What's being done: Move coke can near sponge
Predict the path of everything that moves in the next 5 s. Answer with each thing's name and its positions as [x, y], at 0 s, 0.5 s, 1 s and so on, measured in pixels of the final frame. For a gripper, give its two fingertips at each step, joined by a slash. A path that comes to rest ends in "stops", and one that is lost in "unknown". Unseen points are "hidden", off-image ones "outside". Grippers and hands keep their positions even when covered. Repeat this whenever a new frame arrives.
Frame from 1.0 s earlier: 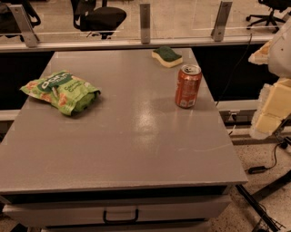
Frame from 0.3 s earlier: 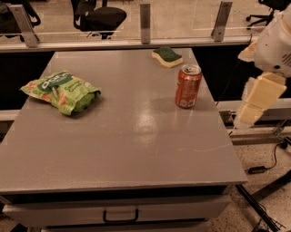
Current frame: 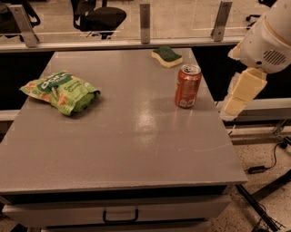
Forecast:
red coke can: [188, 86] [188, 86] [188, 86] [188, 86] [187, 84] [185, 77] [184, 63] [181, 59] [179, 58] stops
robot gripper with yellow fingers: [226, 118]/[223, 112] [207, 108]/[205, 100] [192, 102]/[193, 93] [187, 96]/[188, 86] [184, 88]/[186, 79] [183, 79]/[185, 71] [181, 64]/[183, 57] [179, 60]/[181, 53] [176, 58]/[179, 52] [176, 57]/[178, 51] [173, 60]/[176, 51]

